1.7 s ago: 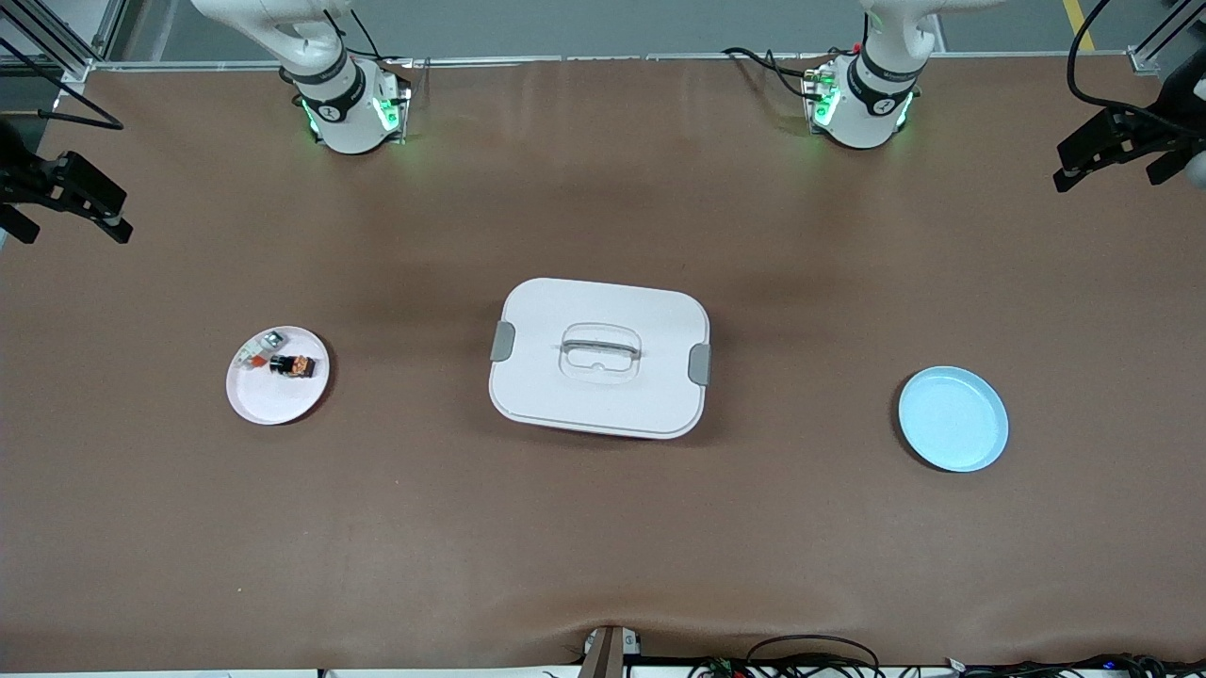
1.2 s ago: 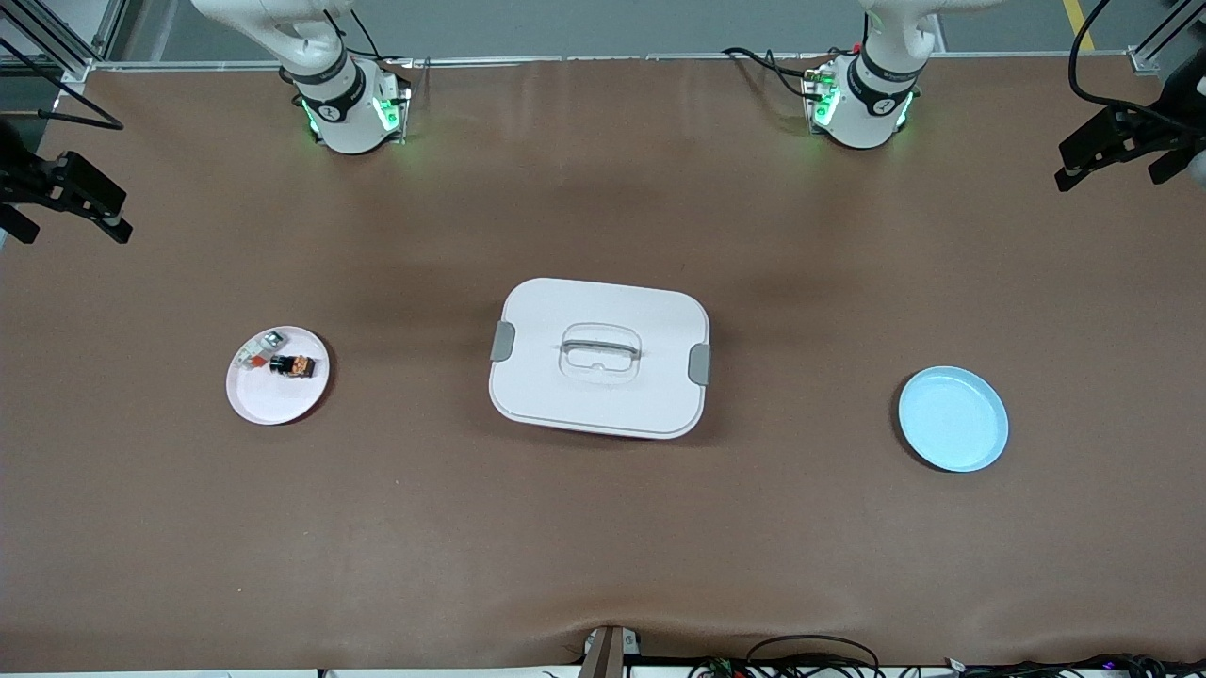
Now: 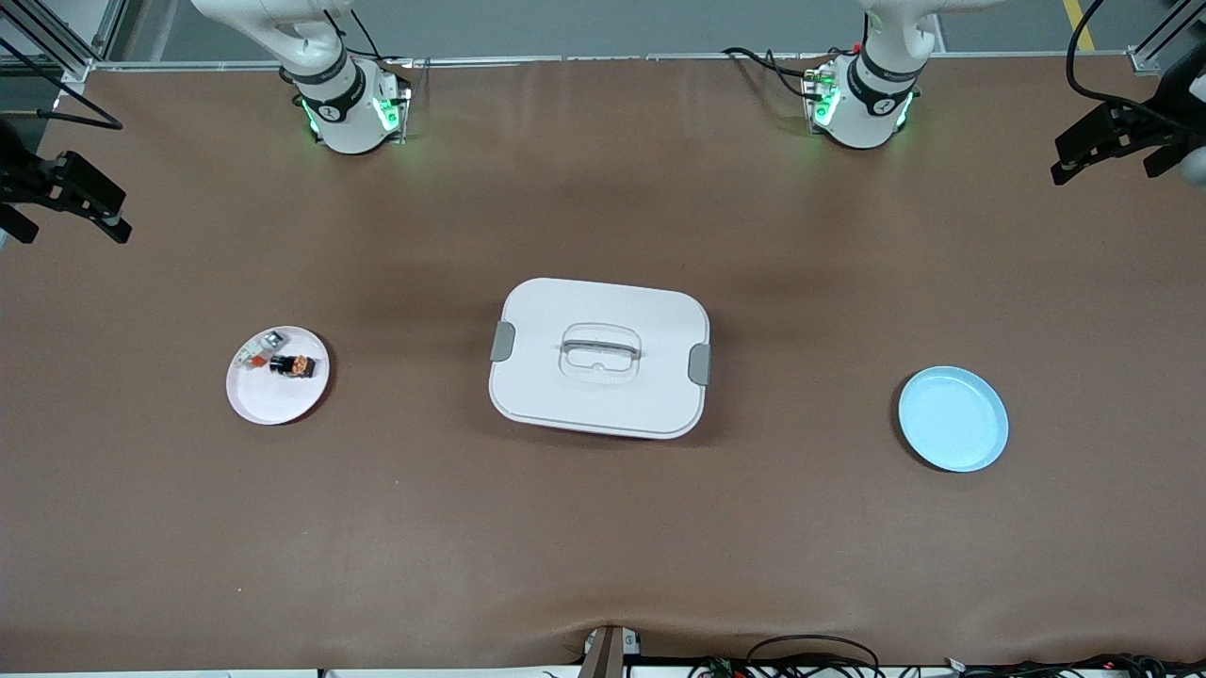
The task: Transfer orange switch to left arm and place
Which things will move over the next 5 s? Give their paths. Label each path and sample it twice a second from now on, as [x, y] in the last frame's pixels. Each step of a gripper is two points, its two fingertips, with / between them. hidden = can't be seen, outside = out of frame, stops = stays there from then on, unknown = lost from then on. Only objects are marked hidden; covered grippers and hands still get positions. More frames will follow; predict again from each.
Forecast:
robot's right gripper: [35, 241]/[122, 240] [56, 242]/[141, 241] [135, 302]/[206, 301] [199, 346]/[258, 346] [214, 368]/[267, 371] [243, 374]/[294, 376] [252, 370]/[301, 372] [257, 364]/[305, 366] [260, 365]/[307, 367] [265, 367]/[312, 369] [269, 368]/[311, 370]

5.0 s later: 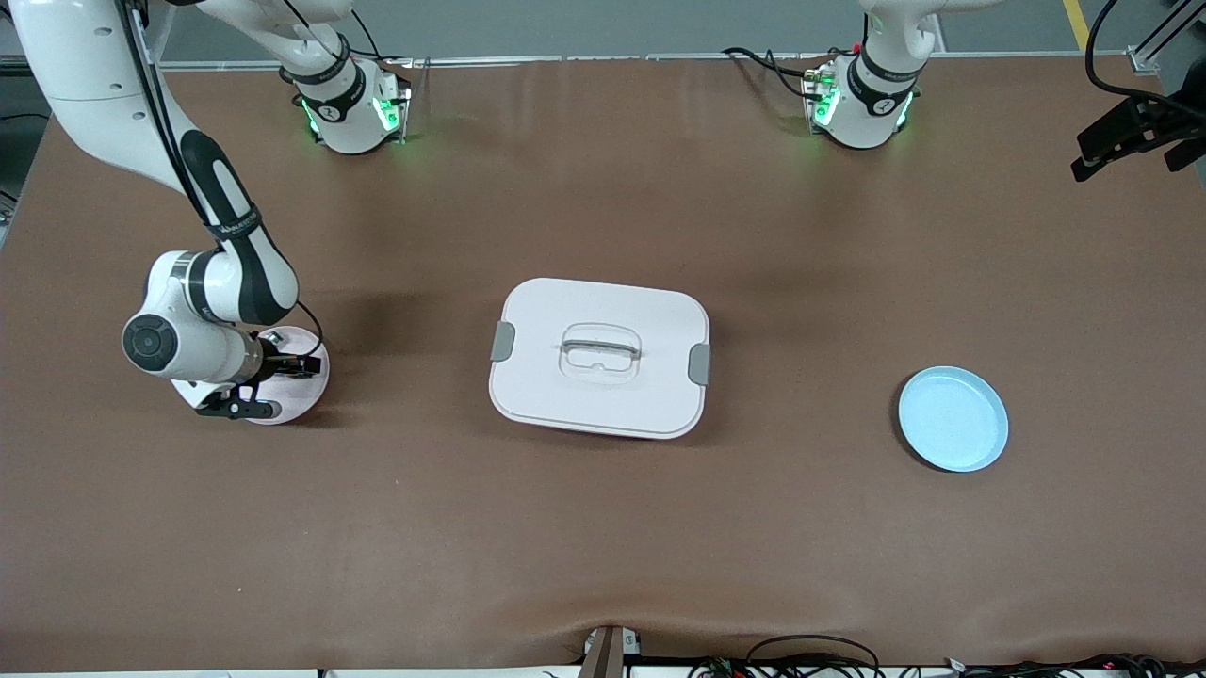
black and orange switch: [298, 365] [295, 368] [276, 366] [267, 345] [327, 316] [434, 292] [541, 268] [621, 265] [662, 268] stops
robot's left gripper: [1079, 174]/[1165, 165] [1079, 182]/[1164, 173] [1079, 189]/[1164, 180] [1079, 197]/[1163, 187] [1067, 196]/[1150, 189] [1006, 189]/[1084, 193] [913, 189]/[983, 207] [784, 203]/[840, 232] [708, 206]/[759, 235] [674, 224]/[719, 250] [659, 254]/[697, 273]
robot's right gripper: [268, 368]/[311, 370] [273, 370]/[309, 372] [253, 374]/[291, 374] [222, 355]/[266, 353] [277, 313]/[325, 321] [416, 266]/[457, 284] [535, 249]/[567, 278] [624, 247]/[647, 285] [662, 241]/[680, 283] stops

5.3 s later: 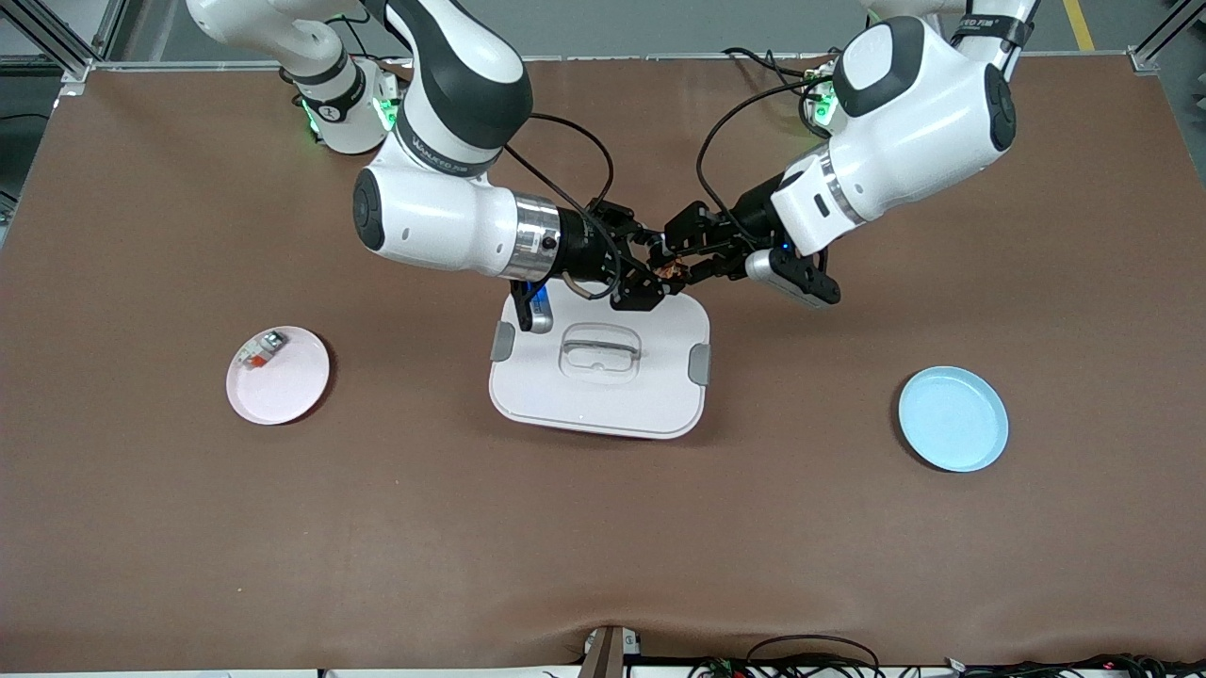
black and orange switch: [665, 271] [673, 275] [680, 279] [763, 290] [850, 303] [928, 317] [970, 338] [986, 363] [970, 394] [957, 409] [955, 413]
robot's left gripper: [653, 260]/[685, 276] [650, 263]/[668, 270] [665, 271]/[686, 280] [725, 288]/[747, 296] [819, 315]/[844, 321] [932, 323]/[956, 335] [976, 328]/[994, 346] [984, 353]/[998, 371] [971, 386]/[981, 403] [952, 399]/[959, 417] [945, 403]/[951, 421]
robot's right gripper: [665, 243]/[681, 286] [664, 244]/[680, 287] [663, 240]/[682, 293] [653, 242]/[674, 300] [588, 233]/[624, 278] [447, 257]/[496, 280] [325, 306]/[384, 316] [218, 326]/[282, 328] [154, 333]/[221, 334] [127, 314]/[196, 315] [98, 294]/[171, 296]

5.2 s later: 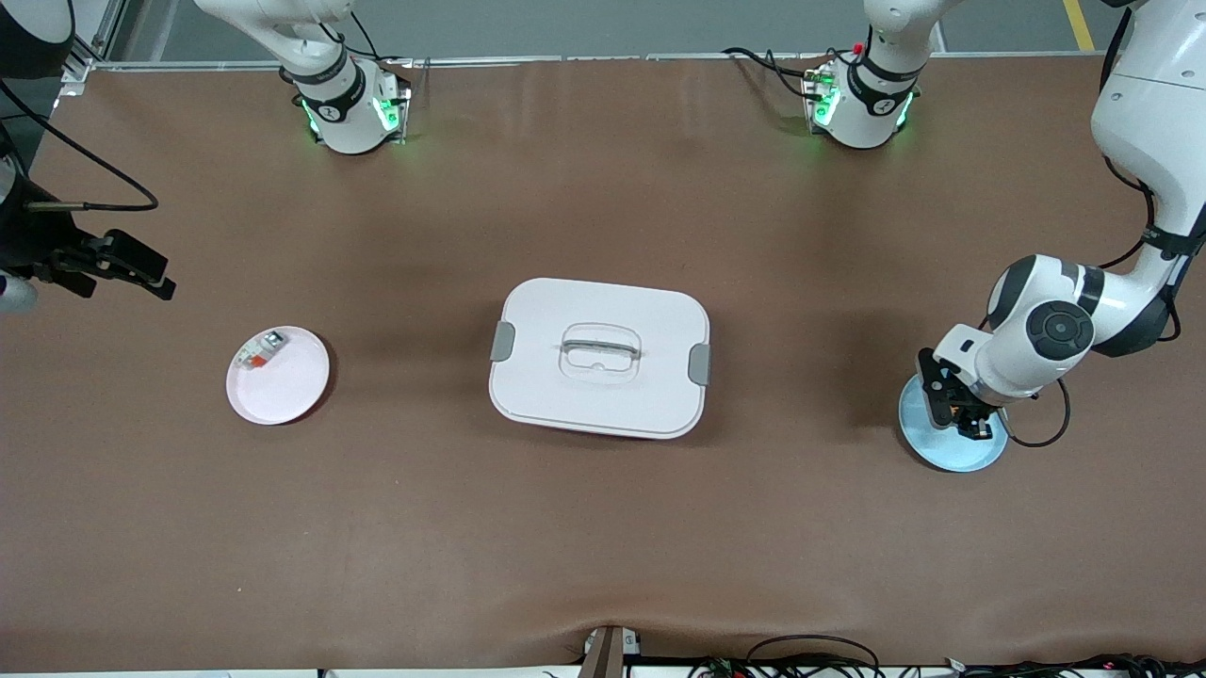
robot's left gripper: [949, 406]/[954, 424] [955, 403]/[963, 431] [974, 398]/[1002, 449] [1022, 384]/[1075, 432] [1038, 361]/[1112, 390] [1026, 323]/[1110, 331] [1037, 256]/[1127, 259] [1034, 217]/[1120, 215] stops
robot's right gripper: [93, 294]/[167, 296] [77, 293]/[154, 295] [55, 289]/[137, 294] [47, 280]/[124, 287] [50, 279]/[127, 286] [55, 279]/[132, 285] [60, 275]/[136, 281] stops

